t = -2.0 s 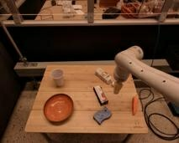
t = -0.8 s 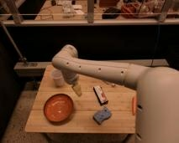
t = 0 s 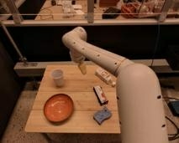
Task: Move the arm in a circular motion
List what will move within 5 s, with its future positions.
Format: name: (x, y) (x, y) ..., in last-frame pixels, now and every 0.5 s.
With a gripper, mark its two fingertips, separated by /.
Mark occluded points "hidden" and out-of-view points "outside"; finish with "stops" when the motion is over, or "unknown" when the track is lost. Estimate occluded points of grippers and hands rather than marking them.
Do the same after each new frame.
robot's right gripper: (85, 74)/(74, 62) (100, 71)/(93, 57) (115, 76)/(114, 60) (120, 87)/(119, 70) (109, 100)/(107, 80) (91, 100)/(83, 82) (78, 92)/(64, 80) (80, 80)/(68, 68) (95, 71)/(86, 57) (110, 73)/(106, 57) (120, 85)/(118, 68)

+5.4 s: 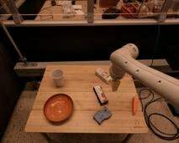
robot's right gripper: (115, 90)/(112, 72) (99, 94)/(91, 77) (82, 93)/(69, 81) (76, 82)/(62, 72) (86, 71)/(74, 59) (101, 68)/(94, 54) (115, 77)/(110, 62) (114, 91)/(110, 73) (97, 97)/(92, 79) (82, 97)/(72, 81) (81, 84)/(70, 70)

